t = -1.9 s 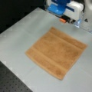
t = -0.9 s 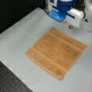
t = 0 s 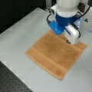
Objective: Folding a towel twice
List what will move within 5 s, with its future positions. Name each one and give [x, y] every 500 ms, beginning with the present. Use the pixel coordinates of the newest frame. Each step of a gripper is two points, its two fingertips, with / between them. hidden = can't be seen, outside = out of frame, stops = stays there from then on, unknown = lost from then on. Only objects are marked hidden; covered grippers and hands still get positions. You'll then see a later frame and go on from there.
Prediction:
gripper: [60, 33]/[68, 43] [60, 42]/[67, 53] [58, 48]/[66, 60] [59, 60]/[66, 72] [56, 67]/[62, 80] [59, 72]/[64, 86] [57, 72]/[61, 86] [56, 72]/[60, 85] [58, 72]/[63, 86] [59, 72]/[63, 85] [59, 72]/[63, 85]

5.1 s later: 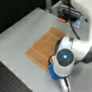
brown towel: [57, 52] [57, 52] [57, 52] [57, 52] [57, 52] [57, 50] [58, 48] [60, 46] [61, 44] [62, 44] [63, 44]
gripper: [59, 72]/[63, 85] [60, 77]/[62, 83] [60, 79]/[60, 80] [60, 78]/[61, 78] [60, 71]/[61, 71] [59, 62]/[60, 63] [63, 56]/[63, 56] [73, 47]/[73, 48] [76, 41]/[77, 41] [77, 41]/[77, 42] [81, 42]/[82, 43]

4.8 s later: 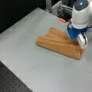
brown towel: [62, 44] [63, 43] [64, 43] stops
gripper: [79, 42]/[79, 42] [83, 43]/[83, 43] [84, 40]/[84, 41] [85, 37]/[85, 38] [83, 37]/[85, 42] [84, 33]/[88, 42] [86, 34]/[90, 43] [84, 41]/[87, 50] [81, 43]/[84, 53] [81, 45]/[84, 56] [79, 50]/[83, 60]

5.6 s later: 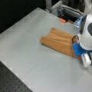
brown towel: [65, 43] [65, 43] [65, 43] [64, 43] [64, 42] [62, 41] [58, 39] [55, 37] [52, 37] [49, 37] [47, 37]
gripper: [80, 51]/[84, 62] [80, 52]/[84, 62] [79, 53]/[82, 62] [79, 55]/[80, 57] [79, 55]/[80, 56] [77, 48]/[78, 49] [68, 39]/[69, 40] [59, 33]/[60, 33] [49, 31]/[50, 32] [46, 35]/[47, 36] [40, 33]/[41, 33]

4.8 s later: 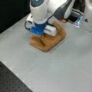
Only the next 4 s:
brown towel: [48, 37] [47, 37] [46, 38] [47, 38] stops
gripper: [43, 34]/[44, 35] [38, 33]/[39, 33] [39, 38]/[40, 38] [39, 39]/[41, 39] [36, 38]/[45, 40] [36, 37]/[45, 39] [36, 31]/[45, 34] [37, 27]/[47, 31] [41, 27]/[50, 32]

